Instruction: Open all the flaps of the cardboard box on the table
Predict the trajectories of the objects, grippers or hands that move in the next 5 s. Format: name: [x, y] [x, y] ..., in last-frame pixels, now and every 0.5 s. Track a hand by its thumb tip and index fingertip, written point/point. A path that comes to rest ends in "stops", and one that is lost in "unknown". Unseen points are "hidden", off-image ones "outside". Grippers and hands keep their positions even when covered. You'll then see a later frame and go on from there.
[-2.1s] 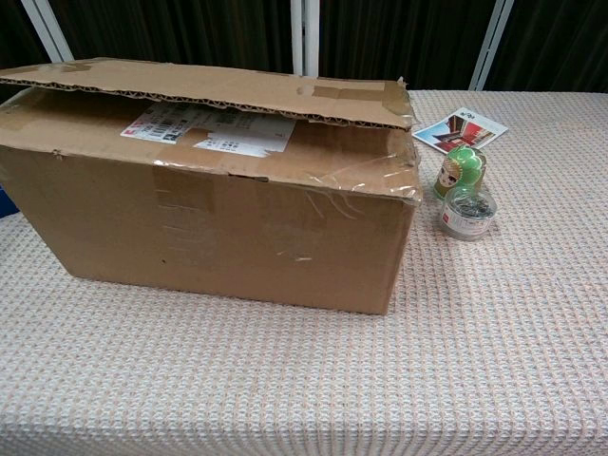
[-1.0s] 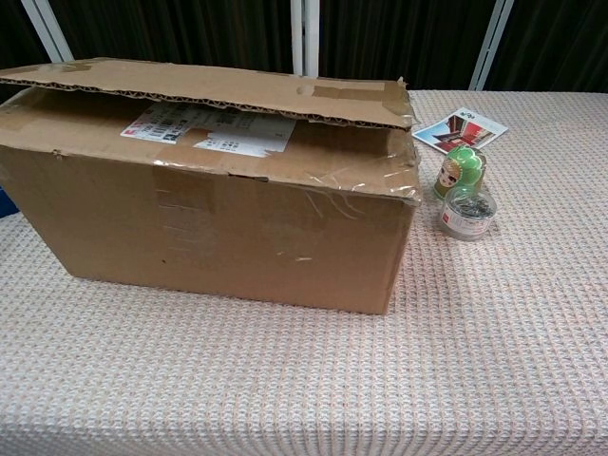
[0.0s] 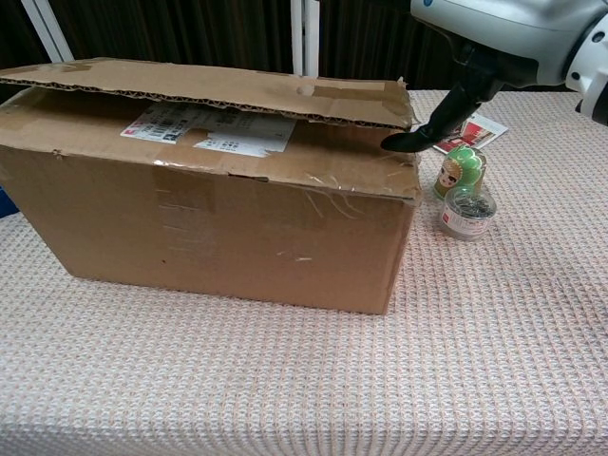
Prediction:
brown cardboard box: [213, 180] [212, 172] [211, 165] [211, 171] [211, 179] [211, 179] [211, 179] [211, 179] [211, 166] [212, 156] [213, 161]
left robot hand: outside outside outside outside outside outside [237, 13]/[231, 38] [213, 9]/[210, 67] [201, 2]/[193, 33] outside outside
right robot hand: [382, 144]/[350, 0] [356, 85]/[333, 0] outside outside outside outside outside outside outside outside outside

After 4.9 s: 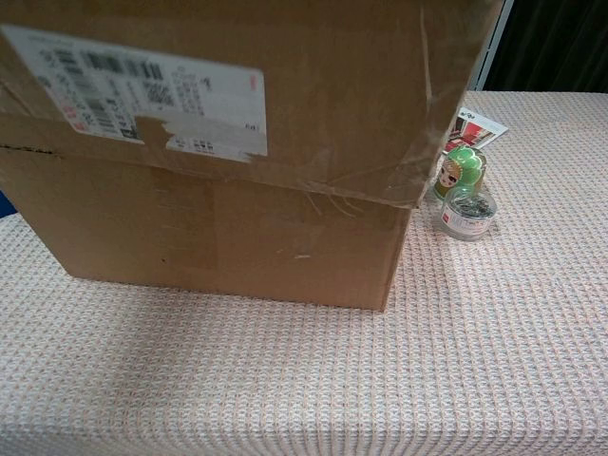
brown cardboard box: [215, 152] [205, 196] [205, 196] [205, 196] [205, 196] [204, 195] [196, 192] [185, 187] [183, 186] [183, 186] [183, 192]
left robot hand: outside outside outside [260, 132]/[284, 109] [231, 154]/[248, 120] [201, 148]/[206, 120] [179, 123]/[188, 90] [112, 39]/[115, 11] outside outside outside

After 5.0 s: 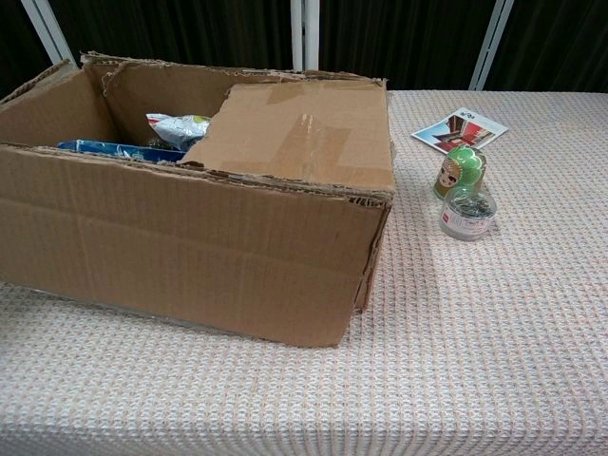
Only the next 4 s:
brown cardboard box: [183, 192] [183, 192] [183, 192] [183, 192] [183, 192] [198, 189] [207, 188] [215, 194] [217, 196]
right robot hand: outside outside [266, 9]/[214, 0] [192, 133]/[132, 133] [229, 133]/[194, 143] [271, 22]/[240, 24] outside outside outside

